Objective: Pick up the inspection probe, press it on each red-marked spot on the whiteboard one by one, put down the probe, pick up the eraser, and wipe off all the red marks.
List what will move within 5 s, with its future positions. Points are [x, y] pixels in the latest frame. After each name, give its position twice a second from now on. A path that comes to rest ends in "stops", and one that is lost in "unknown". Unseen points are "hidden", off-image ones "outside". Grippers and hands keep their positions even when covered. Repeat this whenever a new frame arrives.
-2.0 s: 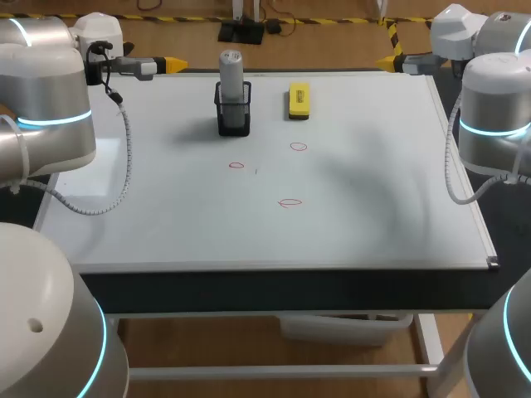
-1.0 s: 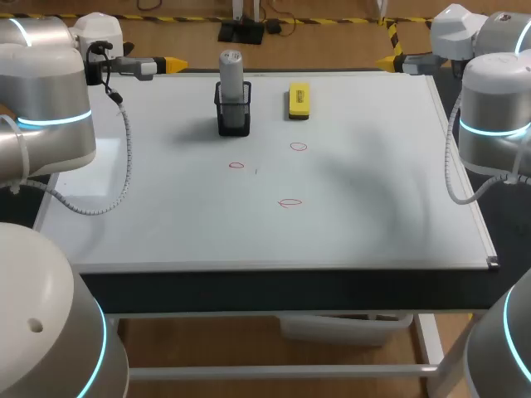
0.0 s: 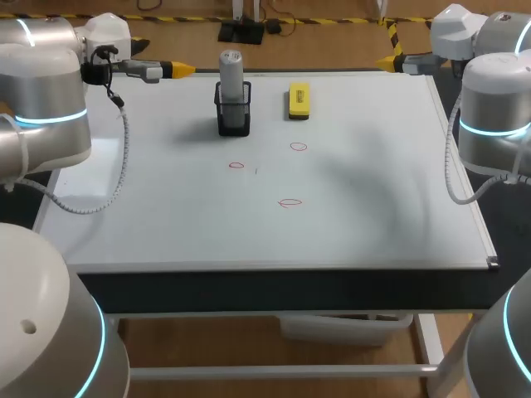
robot's left gripper: [169, 54] [181, 59] [196, 62] [212, 68] [228, 67] [237, 69] [247, 69] [248, 68] [246, 71] [246, 70] [245, 62]

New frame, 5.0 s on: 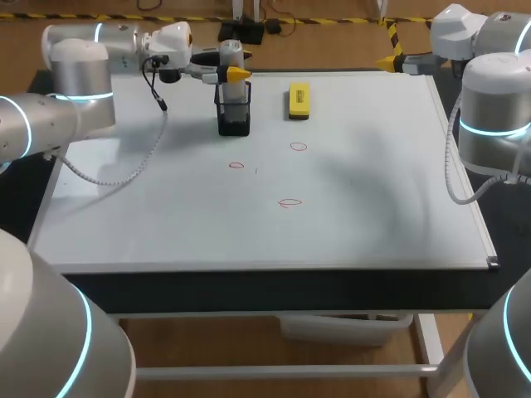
gray cylindrical inspection probe: [233, 81] [231, 74] [229, 63] [224, 53] [206, 53] [180, 66] [163, 83] [155, 91] stops
robot's left gripper: [245, 62] [241, 54] [240, 42] [238, 31] [219, 31] [185, 47] [168, 64] [165, 68] stops
robot's right gripper: [402, 45] [402, 45] [402, 45] [402, 45] [402, 45] [402, 45] [402, 45] [402, 45] [402, 45] [390, 40] [377, 36]

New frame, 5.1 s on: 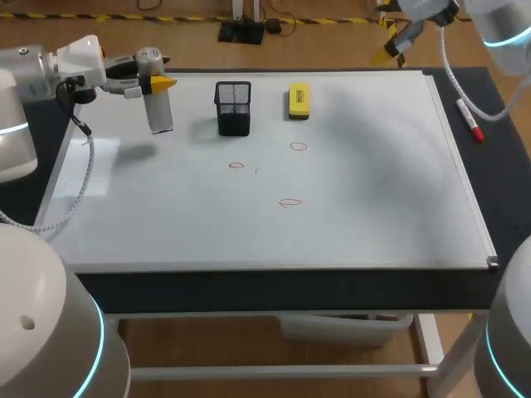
robot's right gripper: [374, 36] [356, 41] [346, 48] [346, 47] [331, 57] [315, 69] [309, 77] [305, 90] [304, 93] stops

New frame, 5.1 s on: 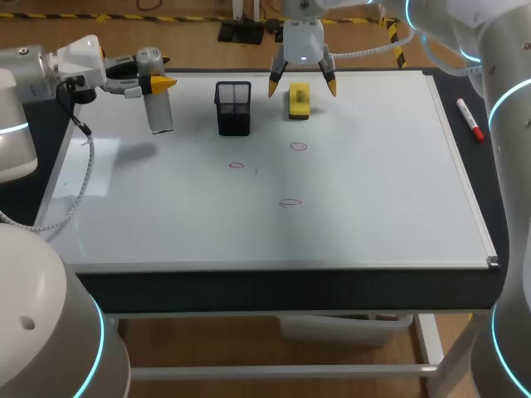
yellow whiteboard eraser: [299, 101] [299, 101] [299, 101] [313, 99] [327, 97] [343, 97] [363, 104] [384, 112] [396, 118] [399, 121] [400, 122]
robot's right gripper: [304, 95] [303, 98] [301, 100] [305, 99] [322, 92] [344, 96] [362, 101] [382, 109] [394, 118] stops

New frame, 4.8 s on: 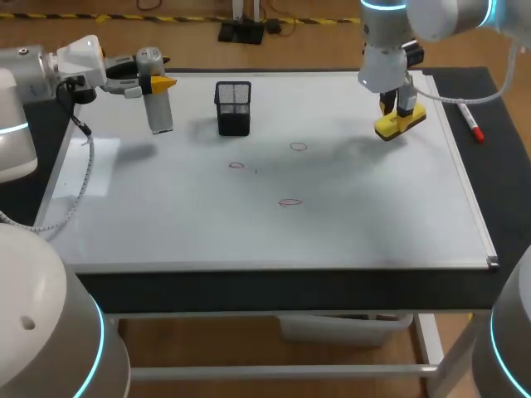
gray cylindrical inspection probe: [155, 91] [155, 91] [168, 104] [190, 112] [212, 120] [227, 126] [231, 129] [232, 131] [232, 132] [213, 122] [191, 109]
robot's left gripper: [165, 68] [165, 68] [178, 82] [203, 98] [228, 103] [241, 109] [243, 112] [244, 115] [244, 115] [238, 106] [203, 91]

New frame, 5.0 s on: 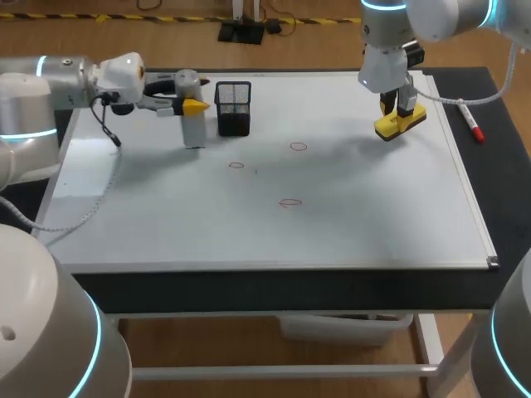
gray cylindrical inspection probe: [191, 109] [165, 105] [140, 100] [129, 98] stops
yellow whiteboard eraser: [400, 122] [400, 122] [400, 122] [386, 123] [362, 124] [326, 131] [280, 142] [244, 152] [230, 158] [223, 164] [221, 168]
robot's left gripper: [203, 91] [158, 79] [139, 77] stops
robot's right gripper: [396, 121] [396, 121] [396, 121] [394, 121] [365, 121] [325, 130] [278, 142] [245, 151] [231, 157] [220, 163] [223, 168]

